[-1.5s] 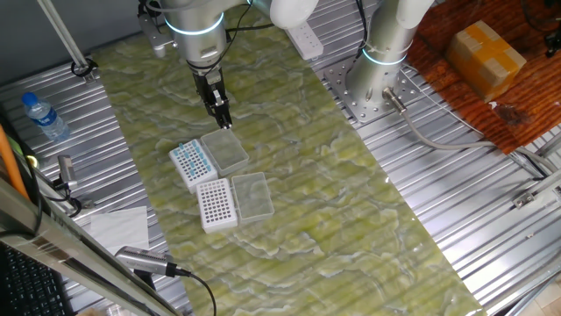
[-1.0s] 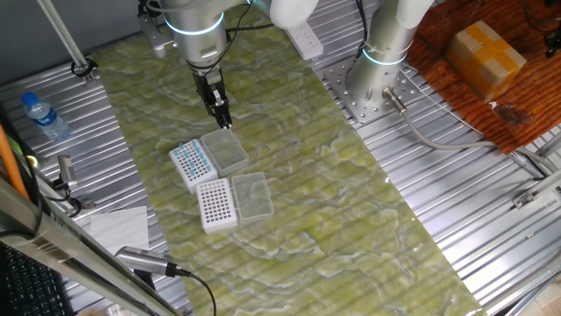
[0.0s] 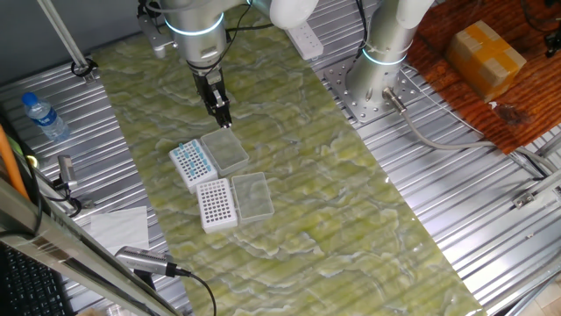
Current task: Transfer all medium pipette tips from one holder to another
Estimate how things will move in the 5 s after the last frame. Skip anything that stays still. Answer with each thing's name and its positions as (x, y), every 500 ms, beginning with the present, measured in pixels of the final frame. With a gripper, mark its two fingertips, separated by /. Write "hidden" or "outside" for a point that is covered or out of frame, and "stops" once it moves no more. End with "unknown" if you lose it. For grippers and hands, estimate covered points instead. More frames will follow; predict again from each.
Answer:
gripper: (225, 127)/(208, 99) (222, 122)/(212, 110) (219, 117)/(217, 115) (217, 116)/(217, 116) (210, 124)/(210, 124) (198, 134)/(198, 134) (191, 147)/(191, 147) (183, 159)/(183, 159) (185, 157)/(185, 157) (200, 138)/(200, 138) (213, 125)/(213, 125)

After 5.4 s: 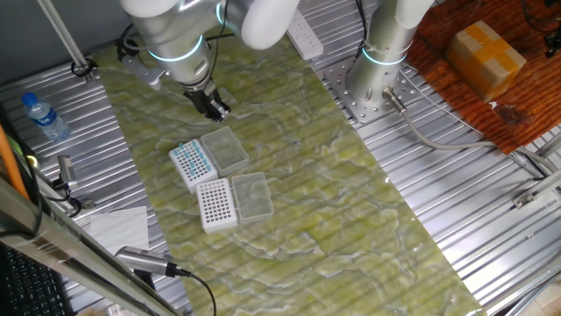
gripper: (217, 120)/(217, 120) (214, 124)/(214, 124) (192, 146)/(192, 146) (186, 153)/(186, 153) (209, 131)/(209, 131) (209, 121)/(209, 121) (195, 98)/(195, 98) (194, 115)/(194, 115) (198, 146)/(198, 146) (196, 151)/(196, 151) (190, 159)/(190, 159)

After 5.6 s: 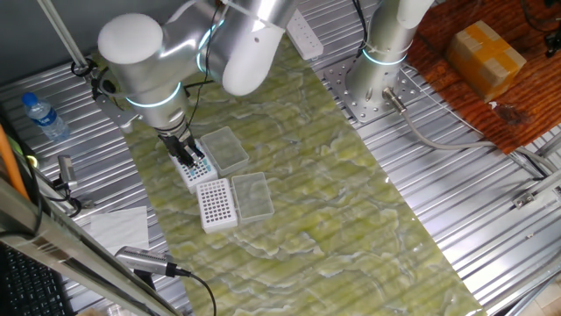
blue pipette tip: (198, 168) (198, 168) (198, 168) (198, 168) (199, 168) (199, 169) (197, 169) (199, 154) (200, 157) (202, 155) (208, 156)
gripper: (191, 165)/(190, 165) (192, 171)/(187, 167) (192, 173)/(187, 169) (193, 173)/(188, 169) (195, 175)/(191, 170) (196, 174)/(191, 170) (191, 168)/(190, 167) (195, 152)/(194, 151) (197, 153)/(196, 152) stops

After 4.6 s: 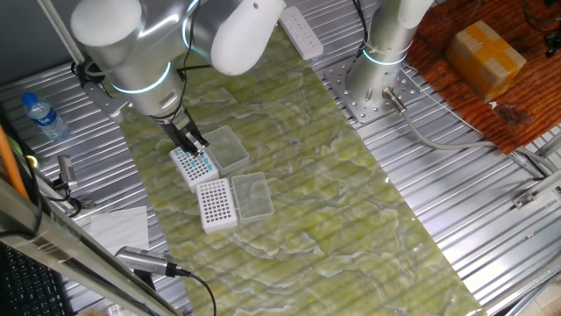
blue pipette tip: (202, 154) (209, 156) (222, 170) (231, 169) (231, 171) (229, 172) (228, 174) (227, 175) (225, 178) (222, 180) (222, 181)
gripper: (198, 153)/(196, 152) (203, 158)/(201, 157) (215, 169)/(213, 168) (221, 167)/(219, 166) (221, 169)/(219, 167) (221, 170)/(219, 169) (220, 171)/(219, 170) (220, 173)/(219, 172) (221, 173)/(217, 170) (221, 168)/(209, 162) (215, 166)/(209, 163)

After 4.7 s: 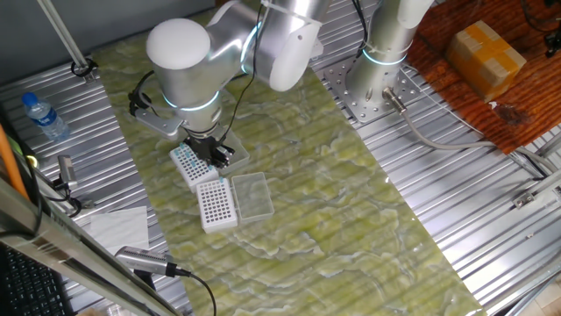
blue pipette tip: (209, 166) hidden hidden hidden (213, 163) (215, 158) (218, 161) (223, 172) (226, 177) stops
gripper: (218, 168)/(209, 163) (214, 167)/(207, 164) (214, 168)/(207, 165) (214, 169)/(207, 166) (211, 166)/(209, 165) (210, 159)/(208, 158) (210, 160)/(208, 159) (215, 172)/(213, 171) (216, 176)/(214, 175) stops

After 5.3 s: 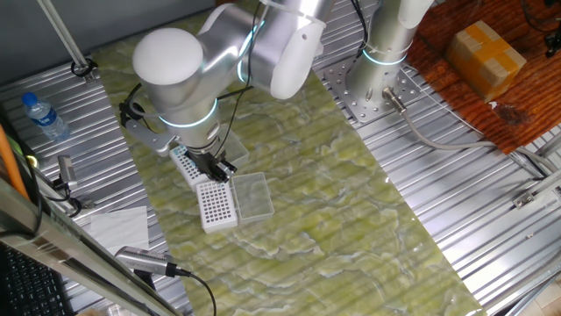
gripper: (219, 180)/(217, 178) (219, 181)/(217, 180) (220, 181)/(218, 180) (220, 182)/(219, 181) (222, 181)/(215, 177) (214, 168)/(207, 165) (199, 163)/(192, 160) (192, 164)/(185, 161) (195, 164)/(188, 162) (197, 163)/(192, 161) (194, 158)/(192, 158)

